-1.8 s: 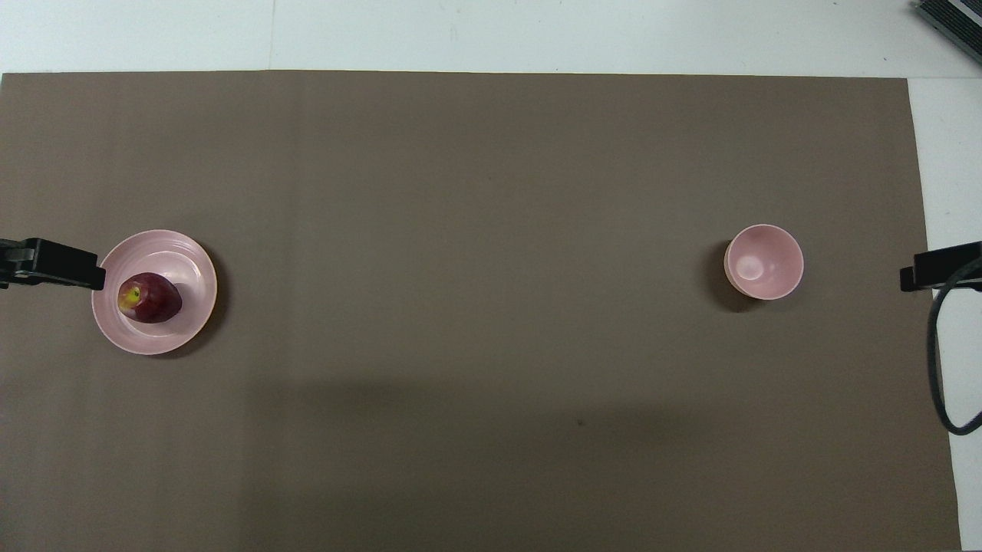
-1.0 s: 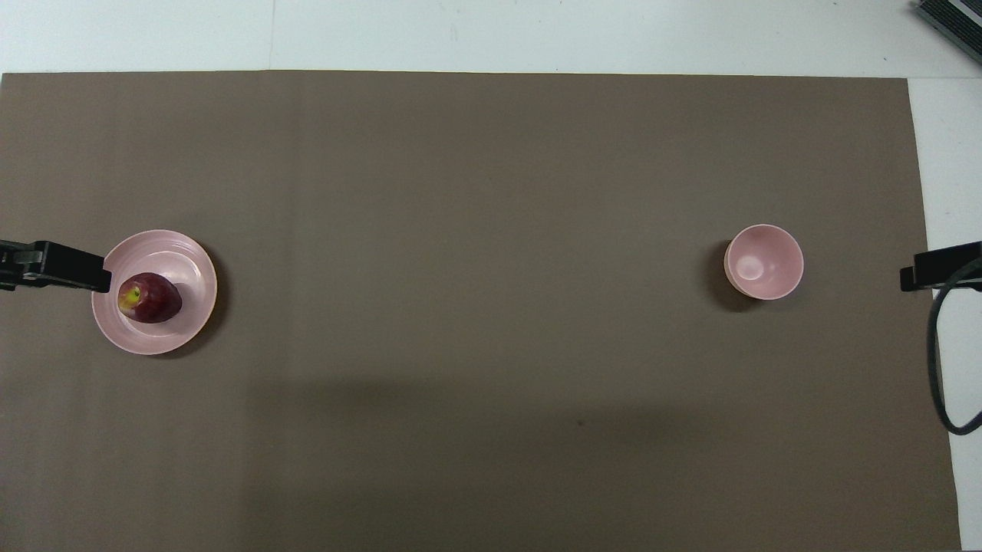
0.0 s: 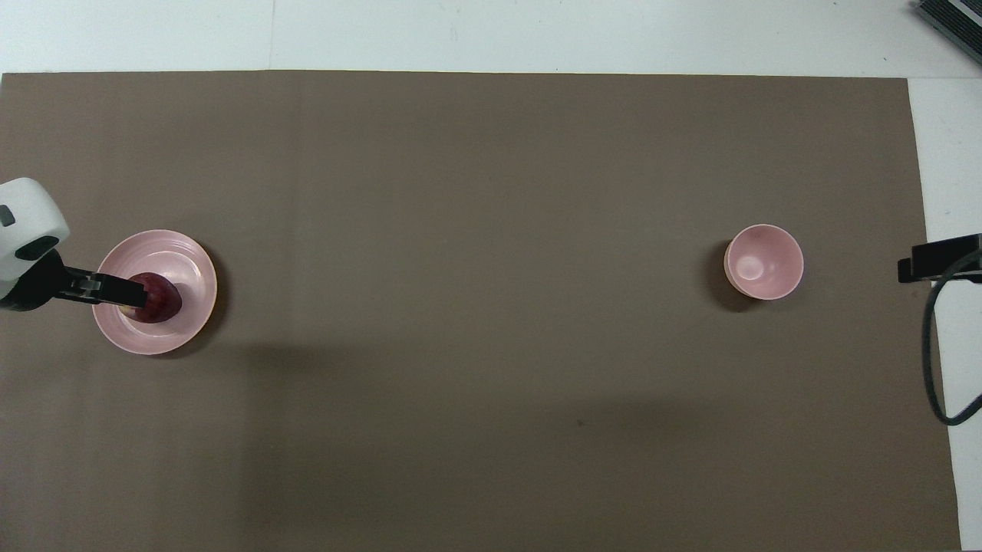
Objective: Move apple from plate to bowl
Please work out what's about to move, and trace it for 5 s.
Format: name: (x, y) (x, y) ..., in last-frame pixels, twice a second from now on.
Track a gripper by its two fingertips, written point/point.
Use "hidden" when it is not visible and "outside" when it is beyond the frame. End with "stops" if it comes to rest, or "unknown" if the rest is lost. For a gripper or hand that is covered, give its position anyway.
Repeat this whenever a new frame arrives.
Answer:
dark red apple: (150, 297) (150, 297) (150, 297) (150, 297) (148, 296) (144, 290) (162, 280) (262, 286) (380, 297) (472, 303) (530, 287)
robot's left gripper: (139, 298)/(71, 290) (158, 304)/(97, 293) (170, 307)/(115, 299) (180, 305)/(126, 298) (177, 302)/(133, 296) (167, 295)/(125, 289) (189, 285)/(150, 283) (290, 277)/(253, 293) (408, 279)/(377, 317) (500, 288)/(476, 337) (557, 257)/(545, 320)
robot's right gripper: outside/(912, 271) outside/(911, 272) outside/(911, 272) outside/(911, 272) outside/(911, 272) outside/(911, 272) outside/(905, 278) (884, 276)/(815, 288) (768, 274)/(719, 281) (701, 279)/(668, 279) (665, 304)/(645, 302)

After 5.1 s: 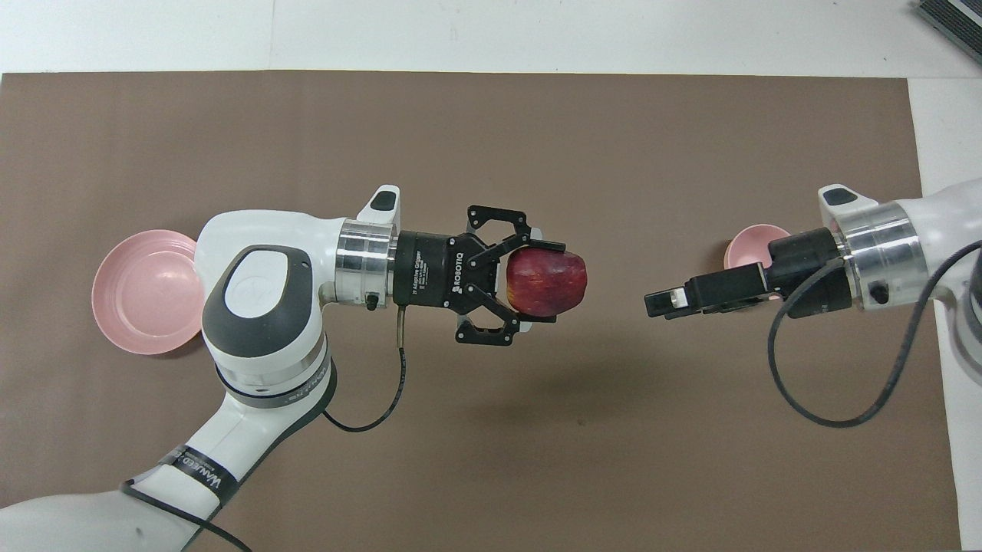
dark red apple: (546, 282) (616, 307) (647, 324) (662, 339) (670, 349) (669, 345) (666, 339) (666, 341) (674, 340) (728, 314) (781, 273)
robot's left gripper: (564, 248)/(555, 313) (633, 270)/(628, 336) (666, 287)/(663, 355) (688, 304)/(684, 372) (692, 309)/(687, 377) (690, 305)/(686, 373) (686, 299)/(683, 367) (686, 300)/(683, 367) (687, 297)/(684, 374) (642, 271)/(629, 347) (527, 248)/(505, 308)
robot's right gripper: (666, 311)/(649, 308) (659, 326)/(640, 308) (661, 326)/(643, 309) (661, 326)/(645, 313) (663, 328)/(649, 318) (666, 336)/(649, 323) (673, 349)/(655, 339) (669, 349)/(654, 340) (676, 349)/(659, 341) (740, 321)/(715, 315) (809, 274)/(767, 285)

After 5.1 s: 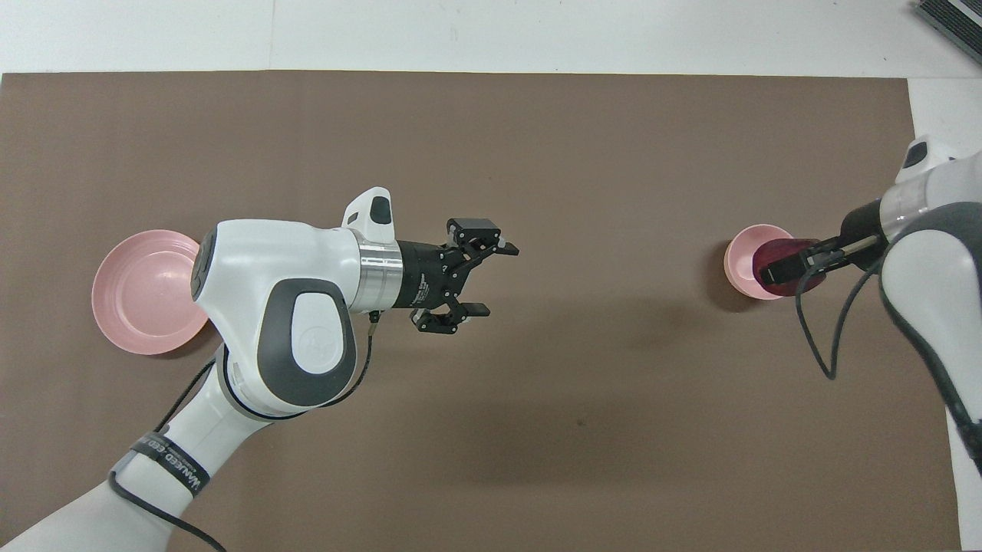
dark red apple: (789, 267) (784, 236) (783, 246) (773, 257) (765, 261) stops
robot's left gripper: (516, 249)/(491, 306) (385, 249)/(336, 287) (248, 239)/(187, 258) (134, 231)/(56, 229) (102, 259)/(17, 256) (103, 271)/(17, 268) (107, 277)/(22, 274) stops
robot's right gripper: (815, 264)/(771, 279) (815, 219)/(771, 248) (814, 233)/(772, 262) (803, 246)/(763, 275) (795, 248)/(756, 276) (792, 248)/(753, 275) (795, 247)/(752, 278) (800, 241)/(753, 272) (837, 227)/(772, 243) (912, 260)/(832, 260) outside/(914, 294)

